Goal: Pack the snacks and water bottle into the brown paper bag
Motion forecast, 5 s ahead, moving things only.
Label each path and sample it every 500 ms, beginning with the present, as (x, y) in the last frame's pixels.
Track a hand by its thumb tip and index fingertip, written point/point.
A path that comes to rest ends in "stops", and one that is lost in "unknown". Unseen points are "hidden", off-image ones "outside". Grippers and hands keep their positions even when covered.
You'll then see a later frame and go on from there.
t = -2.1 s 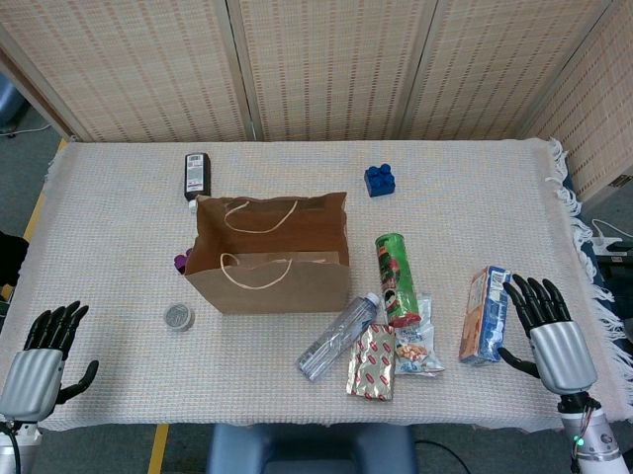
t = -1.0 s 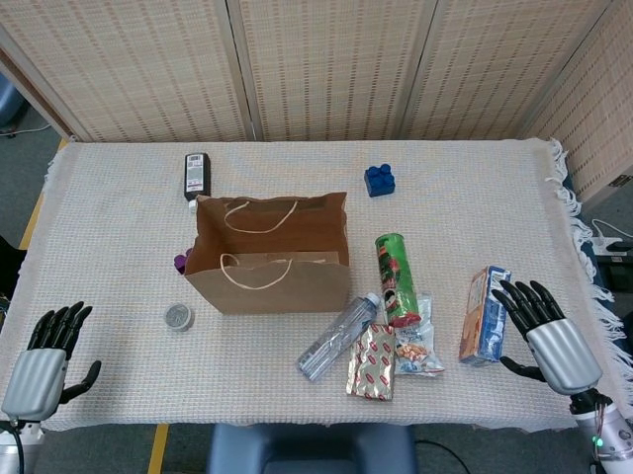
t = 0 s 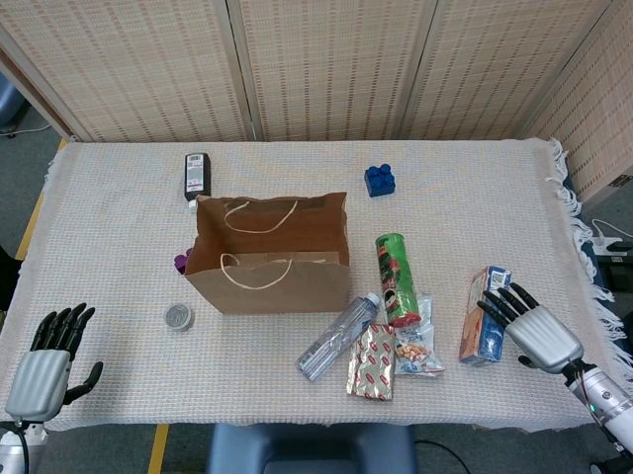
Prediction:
orange and blue cookie box: (485, 316) (485, 316) (490, 319) (502, 306) (505, 253) (405, 216) (301, 223) (280, 239) (281, 244) (265, 249) (244, 260)
left robot hand: (100, 363)/(94, 309) (98, 363)/(91, 308) (97, 363)/(90, 308) (97, 363)/(90, 308) (97, 362)/(90, 308) (93, 361)/(84, 305) (88, 359)/(77, 304) (86, 359)/(75, 303) (88, 360)/(76, 304) stops
right robot hand: (519, 358)/(478, 303) (505, 349)/(466, 300) (501, 340)/(472, 300) (514, 327)/(494, 287) (524, 282)/(512, 236) (427, 253)/(416, 198) (322, 257)/(311, 204) (297, 269)/(287, 221) (300, 267)/(294, 212) (302, 252)/(306, 182) (343, 244)/(352, 171)

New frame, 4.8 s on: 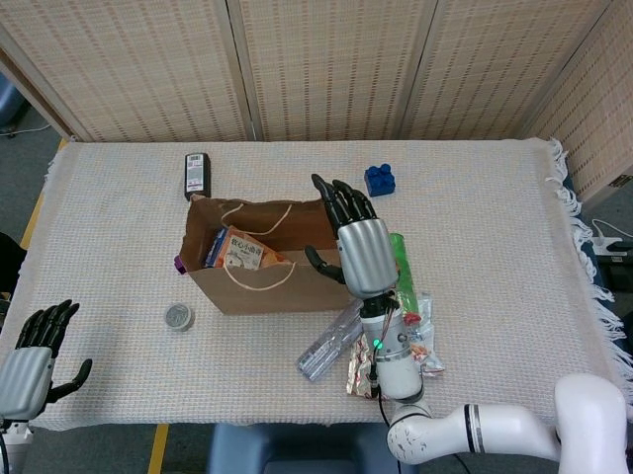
green chip can with red lid: (397, 280) (397, 280) (397, 280) (397, 280) (397, 280) (397, 280) (397, 280) (414, 276) (438, 232) (393, 221) (345, 228)
left robot hand: (89, 360)/(78, 304) (93, 361)/(83, 306) stops
right robot hand: (307, 248)/(314, 176) (414, 236)/(428, 163) (449, 296)/(419, 236) (429, 306)/(397, 262) (413, 308)/(383, 276) (398, 297)/(378, 276) (391, 298)/(372, 276) (407, 295)/(393, 274) (451, 271)/(422, 221) (421, 273)/(387, 197) (359, 272)/(340, 196)

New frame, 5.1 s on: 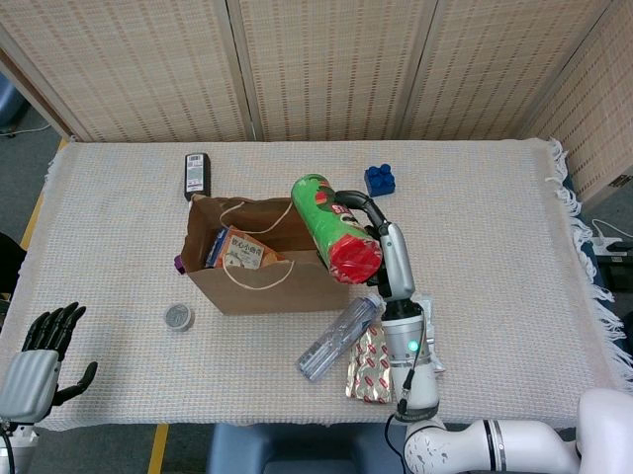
green chip can with red lid: (336, 229) (323, 239) (320, 248) (295, 263) (321, 259) stops
pale blue snack pouch: (413, 335) (413, 335) (413, 335) (413, 335) (413, 335) (413, 335) (413, 335) (413, 335) (414, 335) (423, 328) (427, 292)
left robot hand: (94, 363)/(85, 308) (95, 364)/(87, 309) (95, 364)/(86, 309) (96, 364)/(87, 309) (95, 364)/(87, 309) (101, 367)/(94, 312) stops
right robot hand: (346, 272)/(331, 197) (310, 265)/(316, 204) (306, 269)/(313, 216) (305, 268)/(318, 209) (328, 260)/(342, 192) (400, 302)/(398, 230) (432, 348)/(407, 282) (424, 380)/(392, 320) (422, 377)/(397, 325) (425, 367)/(408, 324) (422, 336)/(411, 287)

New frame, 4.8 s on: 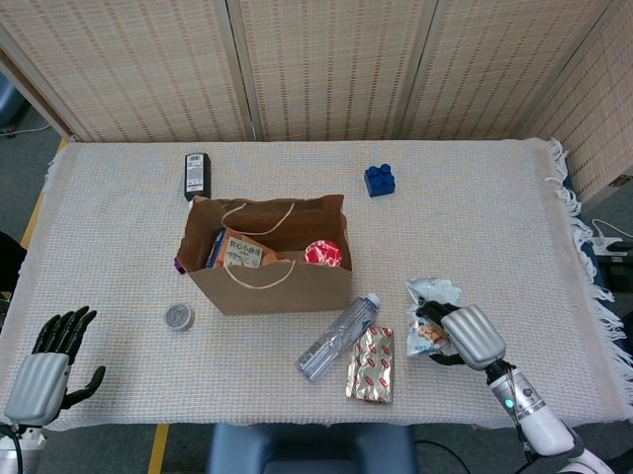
pale blue snack pouch: (433, 317) (417, 253) (364, 212) (336, 205) (321, 199) (298, 201) (287, 207) stops
left robot hand: (103, 367)/(95, 312) (103, 367)/(95, 312) (104, 369)/(96, 313) (103, 369)/(96, 313) (102, 368)/(95, 313) (101, 368)/(94, 312) (102, 368)/(95, 312) (107, 371)/(103, 315) stops
right robot hand: (431, 356)/(417, 312) (408, 304)/(403, 248) (357, 267)/(350, 208) (332, 257)/(322, 202) (321, 251)/(309, 190) (311, 249)/(301, 177) (337, 260)/(331, 186) (402, 292)/(387, 222) (410, 338)/(374, 301) (382, 373)/(342, 356) (380, 385)/(342, 370)

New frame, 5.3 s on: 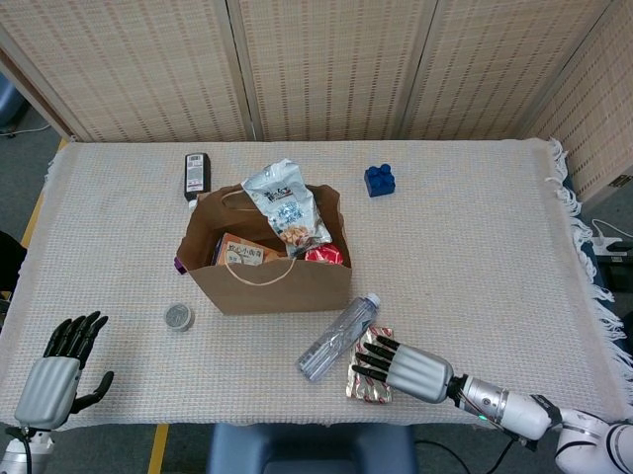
pale blue snack pouch: (288, 207) (288, 207) (288, 207) (288, 207) (288, 207) (288, 207) (288, 206) (288, 206) (285, 204) (290, 219) (320, 242)
silver and red foil packet: (371, 364) (370, 364) (382, 368) (399, 347) (408, 266) (349, 214) (294, 216) (272, 214) (275, 238) (277, 267) (274, 260)
left robot hand: (111, 373)/(107, 317) (108, 371)/(104, 316) (108, 371)/(103, 315) (109, 372)/(104, 316) (111, 373)/(107, 317) (106, 371)/(101, 315) (103, 369)/(96, 313) (101, 368)/(94, 312) (100, 368)/(92, 311) (103, 370)/(96, 314) (108, 373)/(104, 317)
right robot hand: (390, 382)/(353, 367) (382, 383)/(346, 370) (384, 384)/(359, 371) (400, 366)/(375, 346) (414, 296)/(390, 256) (350, 245)/(339, 194) (294, 244)/(288, 192) (278, 241)/(269, 188) (282, 252)/(275, 198) (316, 256)/(312, 179) (401, 296)/(384, 224)

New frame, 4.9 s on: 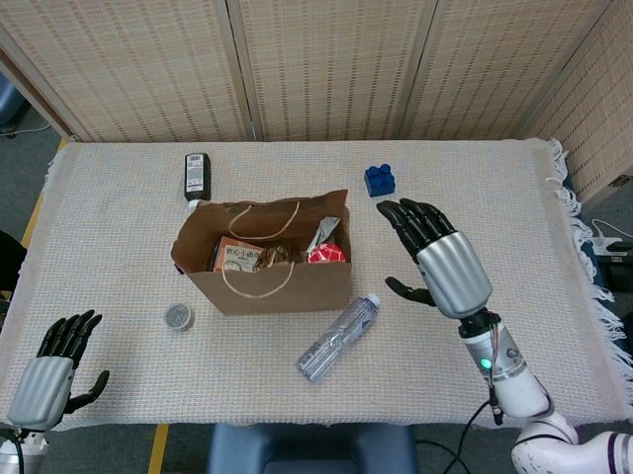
clear plastic water bottle: (337, 338) (337, 338) (337, 338) (337, 338) (342, 340) (365, 340) (378, 296) (328, 234) (277, 223) (250, 219) (251, 230)
left robot hand: (106, 371)/(101, 316) (114, 376)/(112, 320) (109, 373)/(106, 317) (107, 371)/(101, 315) (106, 370)/(100, 314) (106, 371)/(100, 314) (108, 372)/(102, 315) (103, 368)/(95, 312) (98, 365)/(88, 309) (95, 364)/(84, 307) (94, 363)/(83, 307)
right robot hand: (388, 280)/(378, 205) (429, 346)/(390, 290) (384, 364)/(337, 334) (356, 356)/(317, 331) (351, 354)/(317, 325) (371, 352)/(347, 322) (391, 305)/(382, 271) (342, 252)/(341, 210) (289, 240)/(289, 202) (261, 239)/(264, 199) (260, 249)/(262, 211)

